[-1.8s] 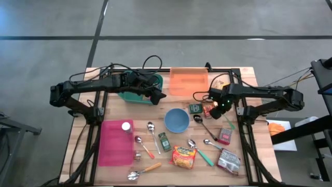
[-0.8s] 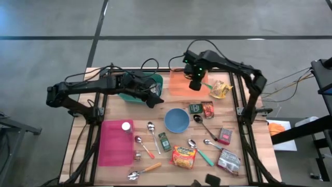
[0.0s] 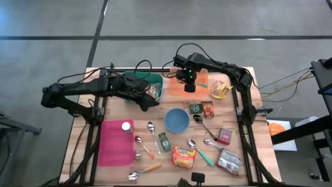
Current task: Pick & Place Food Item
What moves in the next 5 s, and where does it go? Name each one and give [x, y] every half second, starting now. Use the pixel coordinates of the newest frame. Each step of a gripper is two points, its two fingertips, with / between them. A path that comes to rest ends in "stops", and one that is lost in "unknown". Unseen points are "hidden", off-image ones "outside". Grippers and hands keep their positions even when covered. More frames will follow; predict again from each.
gold spoon with green handle: [192, 83] [191, 88] [191, 91] stops
robot's right gripper: [189, 84]/[189, 83] [188, 88]/[188, 88] [187, 92]/[187, 91] [189, 94]/[189, 94] [190, 94]/[190, 94] [190, 96]/[190, 92] [189, 95]/[191, 91] [191, 87]/[194, 82] [210, 90]/[215, 89] [215, 95]/[221, 96] [220, 96]/[226, 97]

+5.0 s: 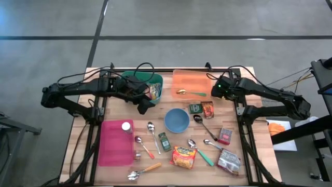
yellow noodle packet: [220, 89] [220, 89] [220, 89] [220, 89] [220, 89] [221, 89] [221, 87] [220, 82] [208, 82] [194, 82] [186, 83]
robot's left gripper: [151, 100]/[155, 105] [151, 100]/[155, 105] [151, 100]/[155, 105] [151, 99]/[155, 105] [151, 99]/[155, 104] [151, 99]/[155, 104] [152, 99]/[155, 104] [156, 94]/[159, 100] [166, 89]/[168, 98] [173, 86]/[175, 96] [171, 82]/[175, 91]
robot's right gripper: [220, 96]/[226, 97] [221, 93]/[227, 95] [219, 95]/[224, 97] [221, 96]/[226, 97] [218, 96]/[223, 97] [221, 95]/[221, 95] [222, 90]/[222, 90] [222, 82]/[222, 82] [216, 78]/[216, 78] [198, 78]/[198, 78] [182, 78]/[182, 78]

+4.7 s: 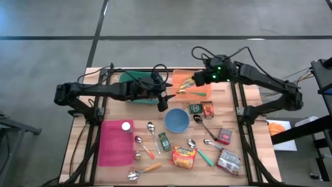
yellow noodle packet: [188, 83] [185, 83] [181, 84] [178, 84] [176, 85] [169, 83] [155, 77] [144, 75] [142, 81] [144, 83] [145, 87]
robot's left gripper: [173, 86]/[176, 95] [171, 82]/[175, 91] [172, 86]/[173, 89] [172, 87]/[172, 87] [171, 88]/[171, 88] [167, 87]/[167, 87] [153, 80]/[153, 80] [139, 79]/[139, 79] [140, 87]/[140, 87] [142, 84]/[142, 84] [146, 90]/[146, 90]
robot's right gripper: [191, 78]/[191, 78] [178, 78]/[179, 78] [178, 79]/[178, 79] [178, 80]/[178, 80] [176, 88]/[177, 85] [176, 81]/[180, 75] [188, 76]/[193, 70] [198, 76]/[204, 70] [197, 78]/[204, 72] [199, 80]/[205, 74] [199, 80]/[206, 74]

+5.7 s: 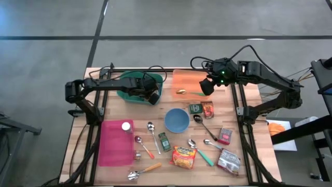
red-brown seasoning packet: [208, 110] [208, 110] [208, 110] [208, 110] [208, 110] [208, 110] [207, 110] [208, 110] [207, 106] [192, 103] [180, 104]
robot's left gripper: [147, 92]/[149, 93] [147, 88]/[153, 93] [150, 84]/[156, 89] [148, 86]/[154, 91] [148, 86]/[154, 91] [149, 86]/[154, 91] [149, 86]/[154, 91] [150, 89]/[155, 93] [157, 94]/[161, 98] [164, 95]/[167, 97] [166, 101]/[169, 104]
robot's right gripper: [200, 83]/[206, 77] [201, 84]/[208, 79] [211, 99]/[219, 95] [208, 110]/[216, 108] [209, 112]/[216, 113] [207, 112]/[213, 113] [210, 112]/[211, 112] [209, 114]/[209, 114] [211, 108]/[211, 108] [197, 106]/[197, 105] [182, 105]/[182, 105]

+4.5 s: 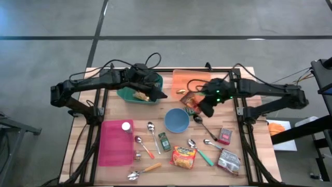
red-brown seasoning packet: [192, 103] [180, 104] [175, 104] [174, 103] [168, 104] [144, 107] [123, 112] [119, 115] [115, 117] [113, 120] [116, 123]
robot's left gripper: [164, 95]/[167, 97] [166, 101]/[169, 104] [169, 102]/[170, 103] [170, 101]/[170, 101] [164, 103]/[164, 103] [137, 108]/[137, 108] [117, 113]/[117, 113] [113, 110]/[113, 110] [110, 115]/[110, 115] [116, 122]/[116, 122] [119, 125]/[119, 125]
robot's right gripper: [197, 106]/[197, 105] [182, 105]/[182, 105] [181, 106]/[181, 105] [181, 107]/[181, 104] [180, 110]/[182, 100] [181, 107]/[184, 96] [183, 106]/[185, 95] stops

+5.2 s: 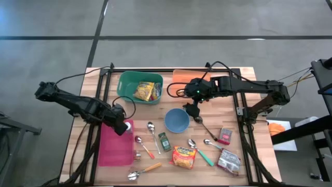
robot's left gripper: [120, 125]/[120, 125] [119, 126]/[119, 126] [118, 124]/[121, 127] [117, 123]/[123, 128] [115, 119]/[122, 123] [129, 110]/[135, 115] [135, 105]/[140, 110] [137, 103]/[143, 107] stops
robot's right gripper: [183, 106]/[186, 96] [183, 106]/[187, 96] [183, 107]/[187, 96] [184, 106]/[188, 96] [199, 106]/[207, 99] [210, 108]/[221, 103] [206, 116]/[214, 112] [202, 125]/[209, 117] [199, 127]/[206, 120] [201, 127]/[206, 121] [203, 123]/[204, 122]

